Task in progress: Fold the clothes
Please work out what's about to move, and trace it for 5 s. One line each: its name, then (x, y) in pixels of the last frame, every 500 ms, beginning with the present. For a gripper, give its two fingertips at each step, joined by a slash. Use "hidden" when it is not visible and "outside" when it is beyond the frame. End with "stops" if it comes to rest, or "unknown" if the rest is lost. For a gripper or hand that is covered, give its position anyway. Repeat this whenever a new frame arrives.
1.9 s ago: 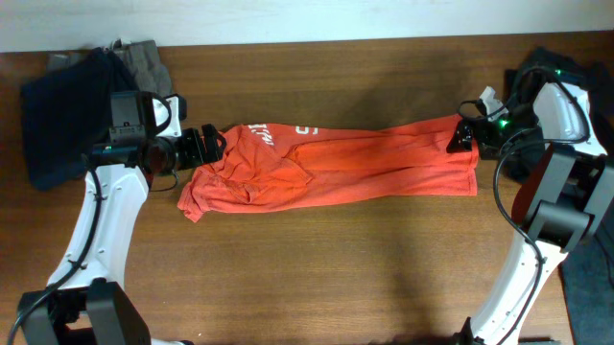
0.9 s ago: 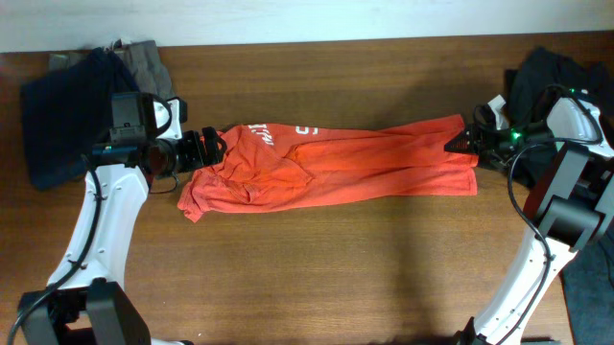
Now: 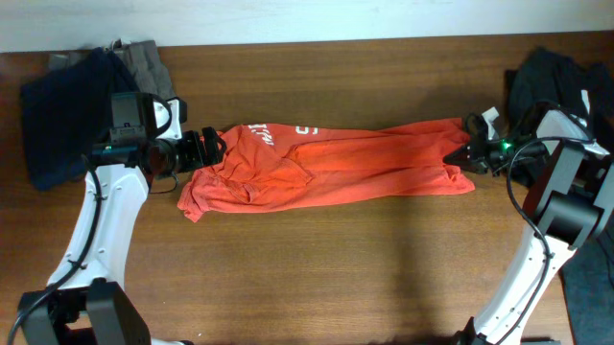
red T-shirt with white lettering: (326, 167) (355, 168) (353, 169) (344, 169) (339, 170) stops
robot's right gripper: (447, 161)/(447, 161) (488, 159)/(489, 159) (439, 149)/(440, 149) (424, 154)/(440, 151) (422, 144)/(442, 146) (401, 143)/(429, 142) (405, 147)/(425, 146) (417, 153)/(417, 153) (416, 155)/(417, 155) (413, 154)/(413, 154) (400, 157)/(417, 154)

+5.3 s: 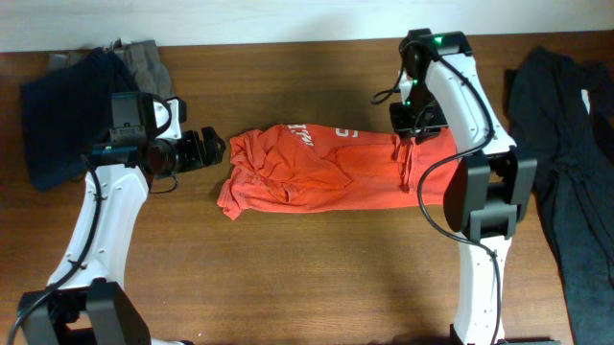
red T-shirt with white lettering: (338, 170) (338, 170) (338, 170) (338, 170) (338, 170) (338, 170) (339, 170) (349, 170) (356, 170) (343, 170) (335, 170)
robot's right gripper: (403, 143)/(415, 142) (400, 168)/(406, 168) (438, 123)/(483, 124) (458, 147)/(483, 155) (449, 162)/(470, 171) (437, 161)/(453, 171) (430, 177)/(430, 177) (470, 160)/(470, 160) (443, 167)/(444, 167) (436, 160)/(437, 160) (396, 166)/(397, 165)

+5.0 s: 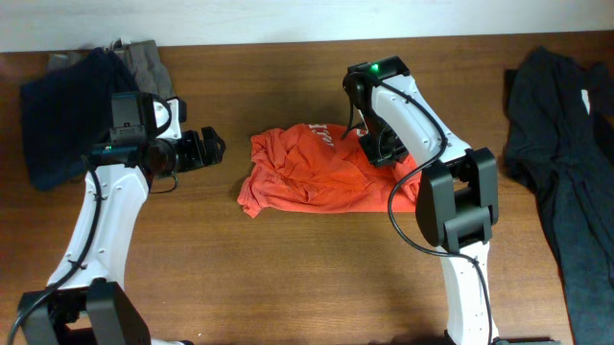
robot's right gripper: (396, 166)/(397, 165) (370, 175)/(409, 158) (374, 148)/(381, 148) (379, 132)/(379, 132) (371, 148)/(372, 149) (376, 146)/(377, 147) (382, 169)/(383, 169) (377, 200)/(379, 201) (386, 139)/(391, 140) (378, 147)/(383, 149) (380, 138)/(384, 141)

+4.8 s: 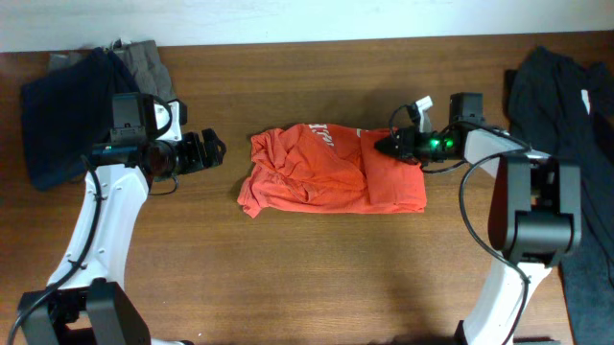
red T-shirt with white lettering: (335, 170) (335, 170) (335, 170) (335, 170) (335, 170) (335, 170) (335, 170) (336, 170) (332, 170) (306, 171) (280, 171)
robot's left gripper: (182, 160)/(222, 148) (182, 160)/(222, 148) (182, 160)/(222, 148) (182, 160)/(222, 148) (187, 160)/(226, 148) (227, 173)/(253, 159) (236, 176)/(259, 160) (267, 169)/(293, 157) (274, 168)/(288, 161) (279, 166)/(279, 166) (225, 174)/(226, 174)
robot's right gripper: (377, 145)/(380, 147) (377, 174)/(377, 174) (374, 203)/(375, 203) (378, 185)/(382, 187) (389, 169)/(418, 173) (391, 176)/(422, 182) (391, 177)/(422, 182) (391, 181)/(422, 187) (391, 181)/(422, 187) (391, 183)/(423, 189) (395, 185)/(428, 191)

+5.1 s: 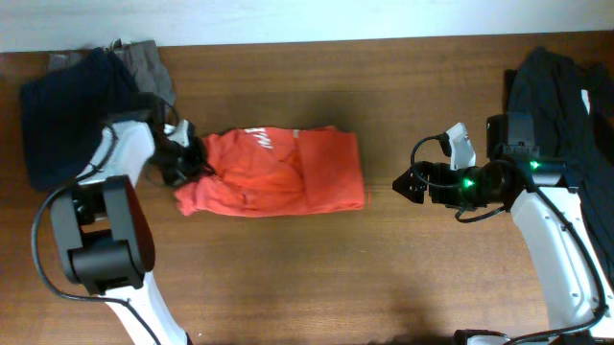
red T-shirt with white lettering: (275, 172) (256, 166) (270, 167) (283, 169) (286, 170) (292, 167) stops
robot's left gripper: (210, 172)/(211, 171) (198, 140)/(199, 139) (253, 147)/(255, 147) (279, 144)/(283, 144) (283, 144)/(288, 144) (297, 148)/(311, 149) (253, 127)/(299, 129) (172, 133)/(218, 118) (178, 163)/(221, 150) (186, 185)/(227, 170) (186, 183)/(227, 168)
robot's right gripper: (395, 185)/(429, 191) (395, 183)/(429, 188) (396, 184)/(431, 189) (395, 187)/(430, 193) (395, 187)/(430, 193) (395, 189)/(430, 195) (387, 179)/(418, 182) (324, 164)/(354, 158) (302, 160)/(326, 157) (298, 161)/(324, 159) (297, 169)/(316, 167)

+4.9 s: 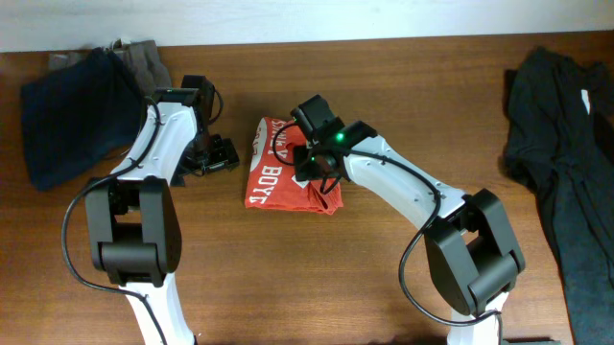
red T-shirt with white lettering: (294, 166) (294, 166) (294, 166) (295, 165) (297, 165) (299, 165) (299, 165) (299, 165) (300, 165) (304, 164) (308, 163)
robot's right gripper: (298, 169)/(317, 167) (302, 168)/(314, 166) (305, 172)/(313, 171) (316, 157)/(316, 157) (343, 153)/(343, 153) (345, 157)/(371, 155) (295, 130)/(322, 127) (282, 147)/(304, 145) (295, 144)/(304, 143) (304, 144)/(304, 144) (334, 141)/(354, 142)

